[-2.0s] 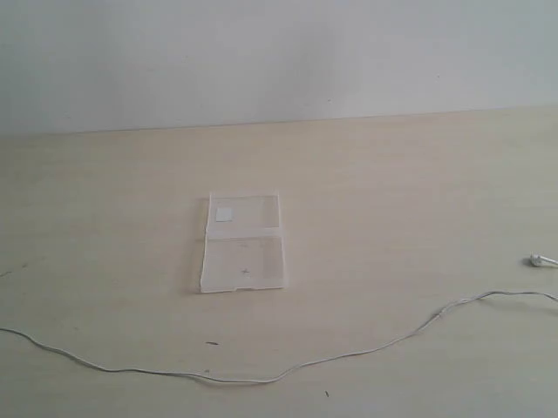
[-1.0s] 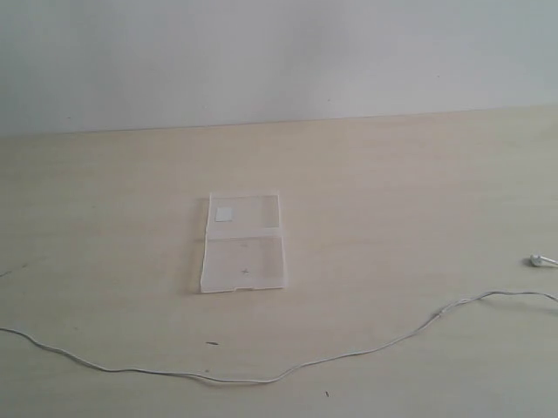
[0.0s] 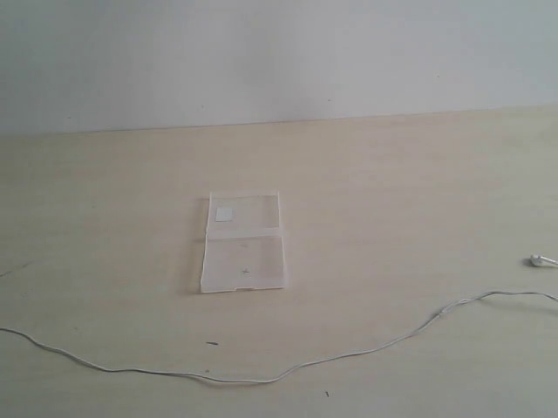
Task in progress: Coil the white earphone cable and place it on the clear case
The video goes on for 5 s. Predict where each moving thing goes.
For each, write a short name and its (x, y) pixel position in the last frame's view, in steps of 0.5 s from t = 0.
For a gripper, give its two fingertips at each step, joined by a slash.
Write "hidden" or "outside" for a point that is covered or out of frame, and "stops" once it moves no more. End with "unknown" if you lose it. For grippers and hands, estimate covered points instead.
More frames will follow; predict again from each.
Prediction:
white earphone cable: (298, 365) (298, 365) (298, 365) (298, 365) (298, 365) (298, 365) (298, 364) (299, 321) (312, 251) (324, 181) (339, 166)
robot's right gripper: outside (535, 18)/(535, 18) (325, 161)/(326, 160) (242, 361)/(246, 326) (205, 382)/(211, 342) (199, 393)/(208, 354) (203, 378)/(204, 372) (146, 234)/(146, 233) outside outside outside

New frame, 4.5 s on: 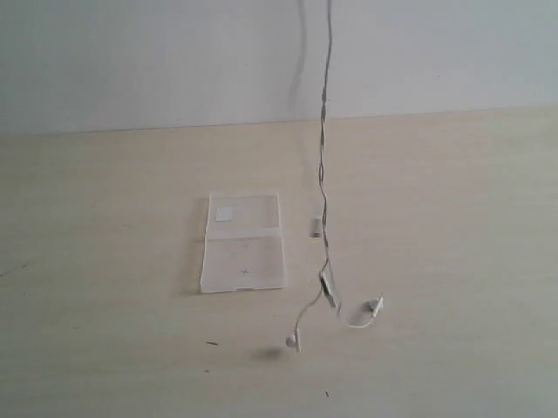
white earphone cable: (324, 181) (339, 166) (353, 151) (386, 172) (380, 160) (360, 152) (362, 155) (350, 162) (320, 172) (335, 178) (258, 203)
robot's left gripper: outside outside outside outside outside (24, 228)/(24, 228) (48, 116)/(49, 116) (223, 161)/(223, 161) (225, 188)/(229, 196) (201, 145)/(234, 180) (201, 155)/(234, 188)

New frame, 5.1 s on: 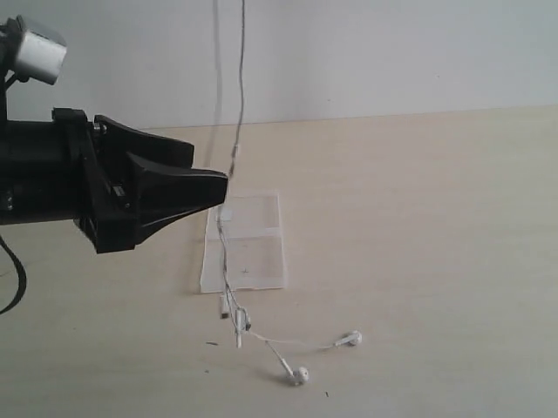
white earphone cable: (237, 209) (241, 209) (245, 209) (249, 209) (263, 205) (265, 205) (266, 207) (260, 207) (230, 174) (130, 172) (123, 158)
robot's left gripper: (197, 154)/(231, 187) (204, 129)/(238, 165) (258, 149)/(292, 186) (251, 163)/(272, 182) (271, 154)/(273, 156) (262, 144)/(290, 168) (290, 145)/(316, 169) (288, 178)/(289, 179) (262, 151)/(263, 151) outside outside

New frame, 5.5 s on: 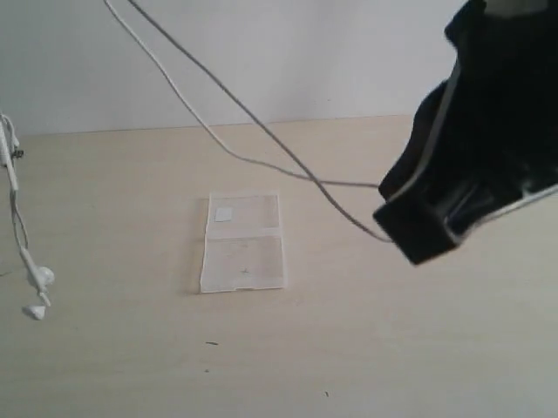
white earphone cable: (148, 148) (120, 175) (93, 172) (90, 167) (76, 150) (104, 146) (113, 146) (96, 143) (95, 140) (85, 144) (63, 143)
robot's right gripper: (396, 198)/(397, 197) (274, 282)/(275, 281) (227, 337)/(267, 292) (208, 209)/(291, 150) (8, 150)/(143, 50) (4, 94)/(120, 27) outside/(96, 71) outside/(43, 69) outside/(16, 86) outside outside

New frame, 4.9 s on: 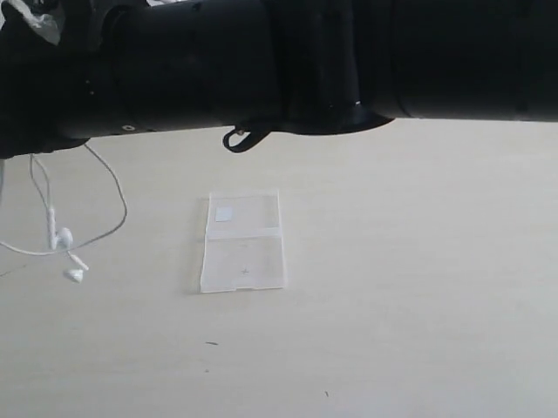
white earphone cable: (57, 144) (86, 141) (116, 137) (150, 130) (205, 104) (187, 100) (194, 113) (247, 119) (317, 133) (298, 191) (262, 202)
robot's left gripper: outside outside outside outside (39, 38)/(40, 38) (87, 140)/(88, 140) (107, 155)/(128, 162) (108, 156)/(137, 171) (93, 157)/(116, 167) (65, 194)/(65, 194) (64, 270)/(64, 270)
robot's right gripper: outside outside outside (91, 129)/(104, 119) (172, 105)/(184, 93) (191, 82)/(203, 70) (186, 83)/(198, 72) (241, 82)/(252, 71) (331, 81)/(342, 70) (292, 199)/(302, 189) (230, 178)/(240, 172)

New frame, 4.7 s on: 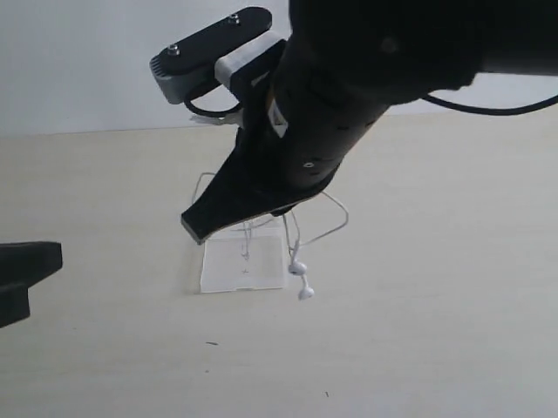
white earphone cable: (270, 222) (257, 189) (248, 193) (244, 220) (242, 240) (244, 248) (245, 246) (244, 244) (244, 243) (244, 242) (240, 244)
robot's left gripper: (64, 252)/(64, 252) (64, 270)/(64, 270) (66, 299)/(66, 299) (74, 306)/(75, 307) (79, 310)/(79, 310) (80, 311)/(80, 311) (82, 314)/(83, 314) (119, 291)/(119, 292) (165, 284)/(165, 285) (199, 300)/(199, 301) (193, 300)/(195, 301)
robot's right gripper: (259, 203)/(268, 195) (230, 156)/(240, 152) (221, 160)/(230, 158) (227, 220)/(235, 217) (239, 248)/(247, 247) (213, 249)/(260, 242) (207, 227)/(257, 220) (204, 223)/(253, 217) (204, 223)/(253, 217) (205, 230)/(250, 211) (183, 227)/(234, 223)

